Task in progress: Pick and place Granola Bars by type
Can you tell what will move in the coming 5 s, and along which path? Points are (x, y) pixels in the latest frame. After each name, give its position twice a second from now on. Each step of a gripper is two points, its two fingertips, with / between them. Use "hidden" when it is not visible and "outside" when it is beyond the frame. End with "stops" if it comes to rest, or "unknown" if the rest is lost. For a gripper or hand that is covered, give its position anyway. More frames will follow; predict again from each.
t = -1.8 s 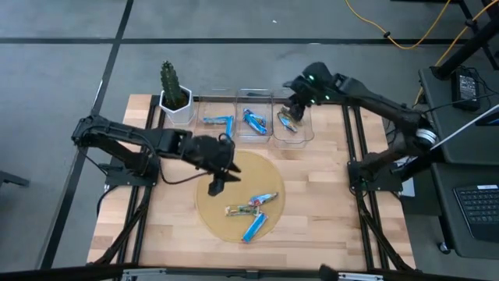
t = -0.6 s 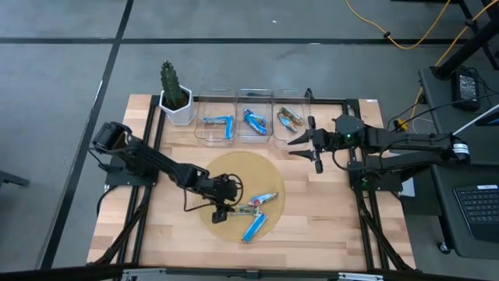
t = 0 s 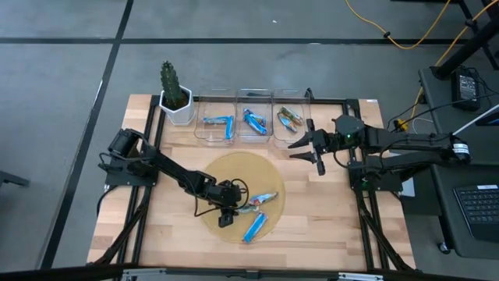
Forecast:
green and gold granola bar: (242, 210) (245, 208) (248, 169) (253, 144) (254, 140) (255, 139) (262, 133) (281, 120) (303, 89) (303, 88) (295, 105)
robot's left gripper: (237, 208)/(237, 215) (241, 210)/(241, 211) (240, 171)/(241, 172) (245, 146)/(245, 147) (246, 144)/(247, 145) (246, 144)/(246, 145) (245, 143)/(246, 148) (233, 134)/(235, 142) (242, 144)/(243, 152) stops
robot's right gripper: (290, 156)/(288, 148) (290, 156)/(288, 148) (289, 156)/(288, 148) (281, 148)/(279, 132) (258, 142)/(256, 123) (256, 143)/(255, 130) (257, 137)/(257, 135) (287, 120)/(287, 118) (309, 80)/(309, 79) (308, 80)/(309, 79) (294, 104)/(294, 103)

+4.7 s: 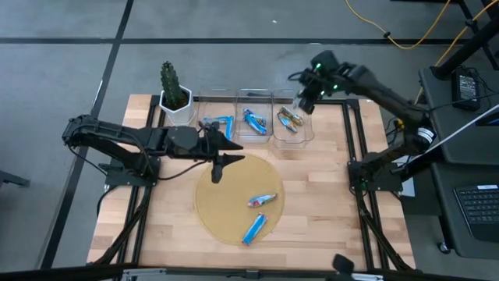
green and gold granola bar: (299, 99) (293, 109) (288, 118) (282, 127) (281, 129) stops
robot's left gripper: (243, 148)/(244, 156) (243, 148)/(244, 156) (243, 146)/(244, 154) (243, 146)/(245, 154) (243, 146)/(244, 154) (244, 164)/(244, 172) (251, 190)/(250, 197) (250, 197)/(249, 205) stops
robot's right gripper: (299, 96)/(299, 95) (291, 109)/(291, 108) (289, 118)/(289, 117) (288, 122)/(290, 116) (290, 106)/(294, 98) (298, 119)/(300, 111) (304, 152)/(302, 144) (303, 158)/(301, 149) stops

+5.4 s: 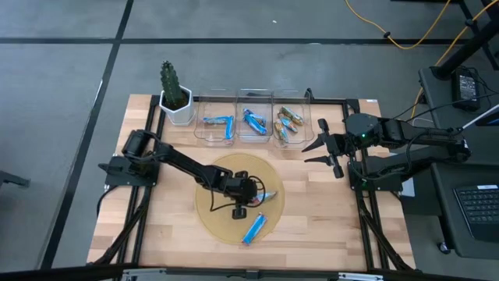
light blue and red granola bar: (264, 197) (272, 169) (246, 138) (219, 108) (202, 100) (213, 111) (223, 114) (225, 112) (220, 110) (209, 123) (214, 130)
robot's left gripper: (252, 201)/(252, 201) (257, 175)/(257, 175) (247, 144)/(247, 144) (218, 122)/(218, 122) (186, 105)/(186, 105) (204, 120)/(204, 120) (212, 117)/(212, 117) (215, 115)/(215, 115) (211, 114)/(211, 114) (206, 122)/(207, 123) (213, 119)/(216, 126)
robot's right gripper: (305, 161)/(302, 153) (304, 161)/(302, 152) (304, 158)/(302, 150) (301, 152)/(300, 143) (301, 150)/(299, 142) (301, 150)/(299, 141) (300, 147)/(299, 138) (300, 141)/(300, 132) (300, 135)/(301, 126) (296, 135)/(296, 127) (293, 139)/(293, 131)

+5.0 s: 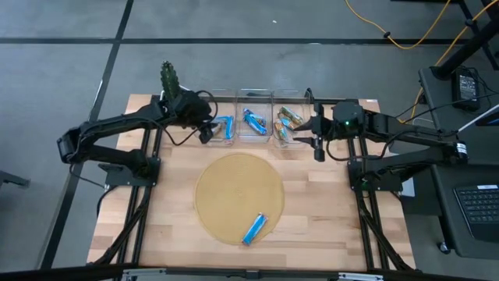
bright blue granola bar: (254, 229) (254, 229) (254, 229) (254, 229) (254, 229) (254, 228) (258, 210) (259, 189) (257, 167) (256, 145) (256, 140)
robot's left gripper: (213, 119)/(216, 126) (222, 126)/(224, 132) (224, 135)/(226, 142) (224, 141)/(225, 148) (224, 146)/(225, 152) (224, 146)/(225, 153) (224, 146)/(225, 153) (226, 148)/(226, 154) (239, 146)/(239, 155) (240, 135)/(242, 149) (249, 138)/(251, 150)
robot's right gripper: (293, 139)/(293, 131) (298, 159)/(295, 151) (294, 192)/(288, 183) (283, 212)/(271, 198) (269, 223)/(258, 211) (267, 222)/(259, 214) (266, 206)/(266, 205) (281, 162)/(281, 161) (282, 147)/(283, 146) (270, 137)/(270, 136) (270, 136)/(270, 135)

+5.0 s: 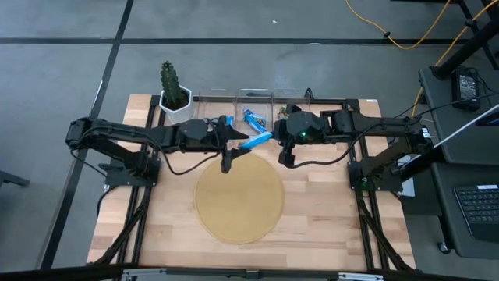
bright blue granola bar: (256, 140) (257, 140) (255, 135) (238, 112) (221, 90) (207, 78) (206, 109) (207, 128) stops
robot's left gripper: (249, 138)/(251, 150) (251, 142)/(251, 145) (248, 140)/(248, 140) (218, 123)/(218, 123) (202, 95)/(202, 95) (206, 80)/(206, 80) (210, 108)/(210, 109) (213, 110)/(217, 114) (212, 126)/(212, 126) (214, 167)/(214, 167) (188, 154)/(188, 154)
robot's right gripper: (270, 136)/(270, 135) (270, 135)/(270, 134) (279, 133)/(280, 127) (306, 115)/(309, 108) (299, 129)/(300, 122) (299, 130)/(300, 123) (303, 133)/(304, 126) (303, 132)/(304, 126) (327, 119)/(327, 118) (333, 125)/(333, 124) (332, 131)/(332, 131)

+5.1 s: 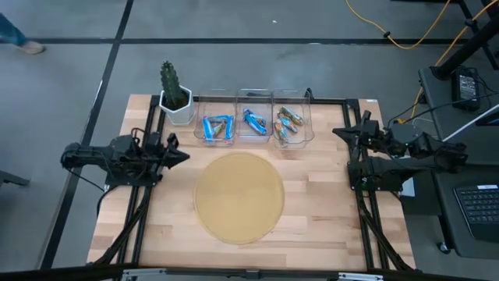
robot's right gripper: (332, 131)/(332, 131) (332, 131)/(332, 130) (331, 134)/(332, 133) (335, 139)/(335, 139) (321, 148)/(321, 148) (313, 162)/(313, 162) stops

